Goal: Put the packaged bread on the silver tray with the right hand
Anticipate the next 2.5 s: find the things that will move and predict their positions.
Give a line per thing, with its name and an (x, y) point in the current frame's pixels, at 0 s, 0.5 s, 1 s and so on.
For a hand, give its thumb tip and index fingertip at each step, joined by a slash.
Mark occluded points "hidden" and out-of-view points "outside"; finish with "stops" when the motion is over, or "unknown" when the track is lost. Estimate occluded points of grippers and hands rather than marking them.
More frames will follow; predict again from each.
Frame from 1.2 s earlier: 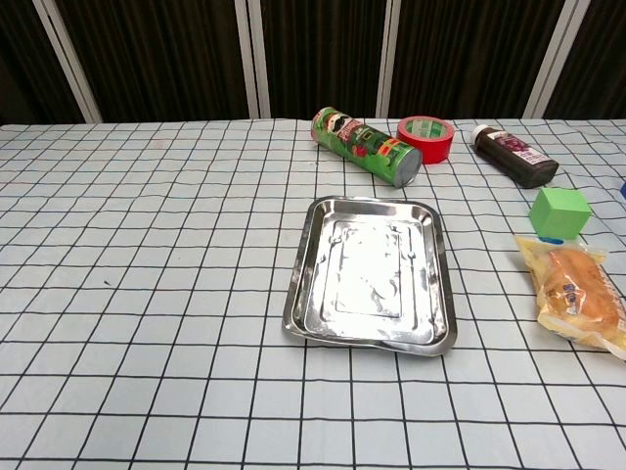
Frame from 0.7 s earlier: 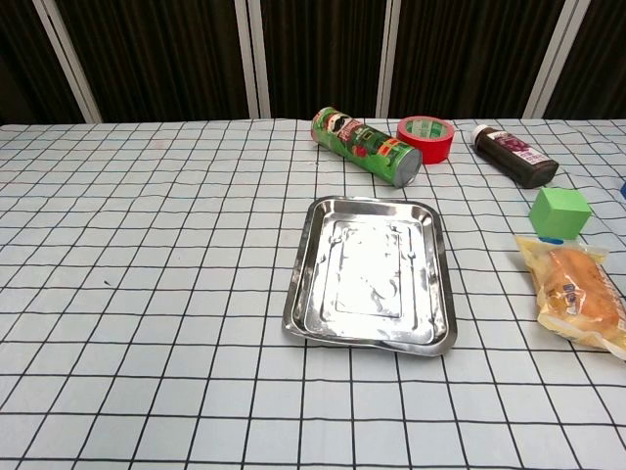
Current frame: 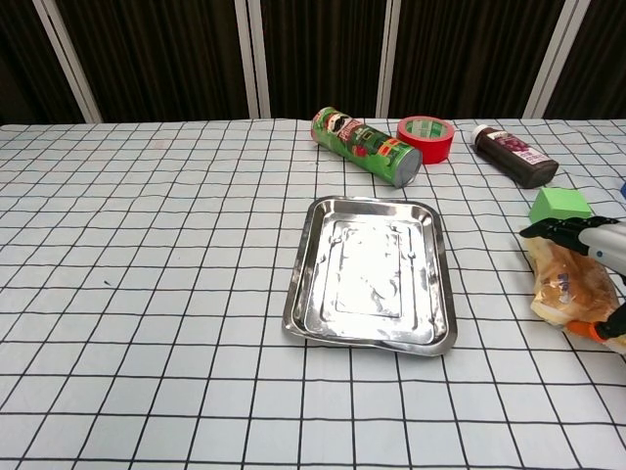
packaged bread: (574, 288) (576, 289) (523, 273) (435, 264) (345, 268) (360, 269)
right robot hand: (569, 326)/(521, 234) (564, 325)/(526, 259) (511, 306)/(478, 254) (426, 296)/(383, 230) (339, 298)/(283, 210) (419, 291)/(345, 190)

